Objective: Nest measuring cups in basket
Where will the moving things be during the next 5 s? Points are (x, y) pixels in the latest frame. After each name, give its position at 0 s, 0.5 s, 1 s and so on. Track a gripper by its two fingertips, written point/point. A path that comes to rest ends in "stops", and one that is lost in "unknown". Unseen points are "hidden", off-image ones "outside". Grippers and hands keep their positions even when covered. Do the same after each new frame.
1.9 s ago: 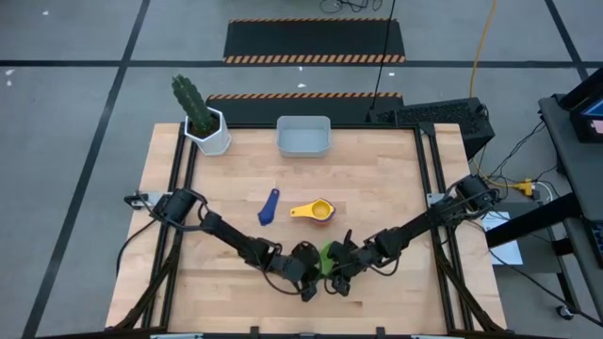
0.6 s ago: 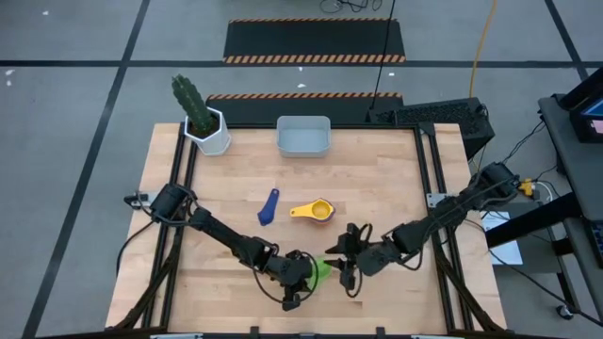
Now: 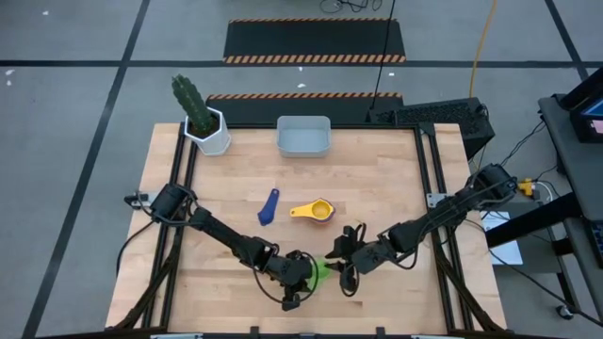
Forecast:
green measuring cup: (314, 271) (314, 271) (316, 256) (319, 240) (321, 225) (318, 219) (315, 209) stops
robot's left gripper: (308, 291)/(308, 291) (308, 288)/(308, 290) (307, 279)/(308, 288) (294, 259)/(297, 270) (281, 238)/(285, 249) (280, 229)/(285, 241) (280, 229)/(285, 241) (282, 230)/(287, 242) stops
robot's right gripper: (325, 265)/(325, 258) (325, 264)/(325, 264) (330, 263)/(330, 263) (340, 253)/(340, 253) (339, 227)/(339, 227) (340, 216)/(340, 216) (334, 209)/(334, 209) (331, 205)/(331, 205) stops

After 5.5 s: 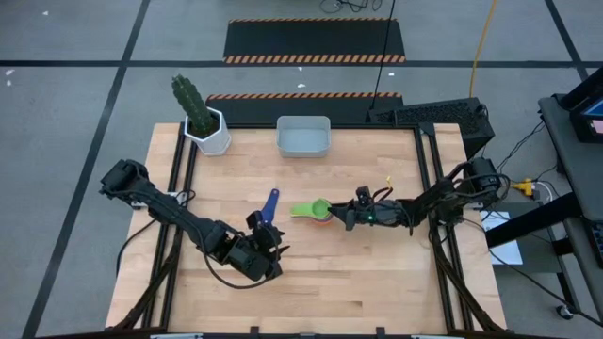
blue measuring cup: (269, 208) (269, 208) (269, 208) (269, 208) (270, 213) (272, 220) (273, 226) (273, 228) (270, 229) (262, 230) (260, 231)
robot's left gripper: (285, 233)/(290, 246) (285, 232)/(290, 245) (281, 223)/(286, 234) (276, 219)/(282, 229) (263, 210)/(271, 218) (260, 211)/(268, 219) (268, 223)/(275, 232) (271, 221)/(277, 230) (270, 228)/(273, 239) (257, 229)/(257, 240) (266, 231)/(267, 242)
robot's right gripper: (328, 208)/(330, 205) (328, 204)/(332, 199) (331, 210)/(334, 202) (339, 213)/(342, 204) stops

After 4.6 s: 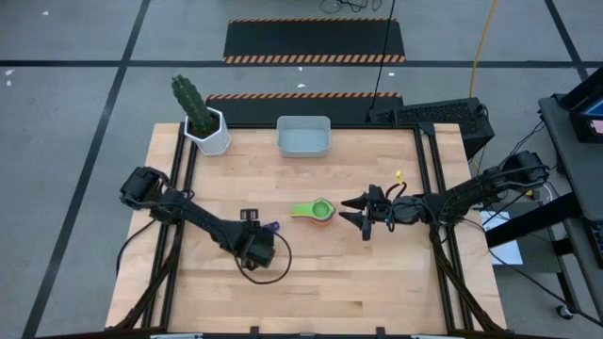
robot's left gripper: (257, 229)/(257, 241) (268, 231)/(269, 242) (276, 219)/(280, 230) (274, 217)/(280, 233) (274, 220)/(279, 231) (275, 226)/(277, 233) (275, 228)/(276, 235) (277, 235)/(277, 243) (289, 244)/(289, 252) (297, 250)/(296, 258) (298, 258)/(297, 267)
robot's right gripper: (339, 213)/(341, 204) (339, 213)/(341, 204) (339, 213)/(341, 204) (339, 213)/(341, 204) (339, 215)/(341, 206) (339, 217)/(341, 207) (339, 218)/(341, 208) (339, 218)/(341, 208) (340, 235)/(339, 222) (317, 266)/(314, 253) (300, 269)/(298, 260)

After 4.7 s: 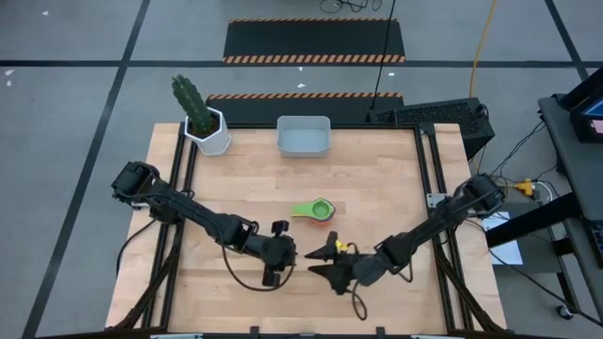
robot's left gripper: (297, 254)/(296, 263) (298, 258)/(297, 267) (301, 259)/(300, 268) (303, 261)/(302, 270) (303, 261)/(302, 270) (302, 258)/(300, 270) (274, 261)/(273, 273) (276, 272)/(274, 283) (287, 256)/(289, 266) (273, 240)/(275, 251) (274, 239)/(276, 250)
robot's right gripper: (309, 267)/(306, 256) (297, 269)/(295, 261) (295, 266)/(293, 260) (293, 267)/(291, 262) (293, 265)/(292, 263) (294, 267)/(294, 267) (300, 278)/(298, 275) (299, 271)/(298, 265) (297, 269)/(296, 262) (303, 280)/(300, 274) (295, 271)/(293, 265)

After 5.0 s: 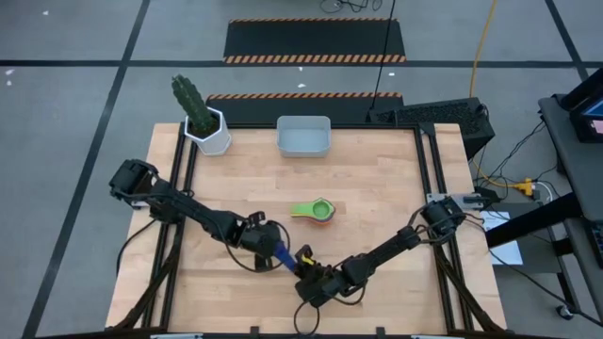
blue measuring cup: (281, 253) (281, 253) (283, 252) (288, 250) (296, 244) (318, 230) (334, 228) (326, 239) (321, 276) (326, 299) (306, 292)
robot's left gripper: (274, 239)/(276, 250) (276, 242)/(278, 252) (278, 246)/(279, 257) (278, 240)/(278, 253) (278, 238)/(279, 251) (284, 240)/(284, 255) (300, 237)/(301, 250) (320, 250)/(318, 264) (336, 269)/(334, 285) (330, 278)/(326, 294) (321, 286)/(317, 304)
robot's right gripper: (295, 271)/(293, 265) (295, 267)/(295, 265) (295, 267)/(295, 267) (299, 267)/(299, 267) (306, 259)/(306, 259) (336, 245)/(336, 245) (347, 251)/(347, 251) (341, 262)/(341, 262) (341, 298)/(341, 298) (358, 311)/(358, 311) (337, 302)/(337, 302)

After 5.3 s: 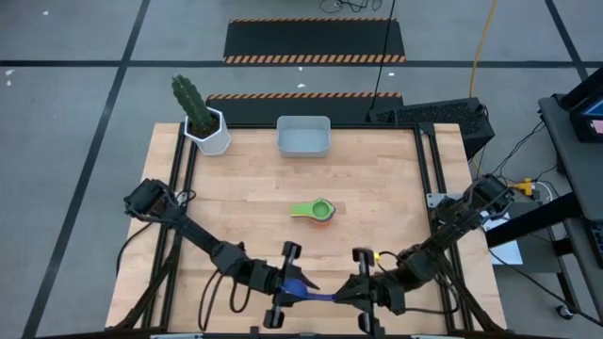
blue measuring cup: (304, 291) (304, 283) (305, 273) (306, 264) (307, 257) (308, 256) (312, 253) (325, 248) (336, 235) (333, 233) (330, 230)
robot's left gripper: (319, 290)/(317, 300) (315, 296)/(315, 297) (309, 271)/(309, 271) (310, 265)/(310, 266) (314, 264)/(313, 264) (314, 263)/(313, 264) (312, 251)/(312, 265) (305, 247)/(306, 261) (308, 248)/(308, 262) (306, 254)/(306, 268) (310, 254)/(309, 274)
robot's right gripper: (335, 300)/(335, 300) (327, 291)/(327, 286) (328, 268)/(329, 249) (311, 263)/(314, 245) (307, 262)/(308, 249) (307, 257)/(307, 256) (312, 257)/(312, 257) (329, 245)/(329, 245) (343, 225)/(343, 225) (341, 212)/(341, 212) (337, 211)/(337, 211)

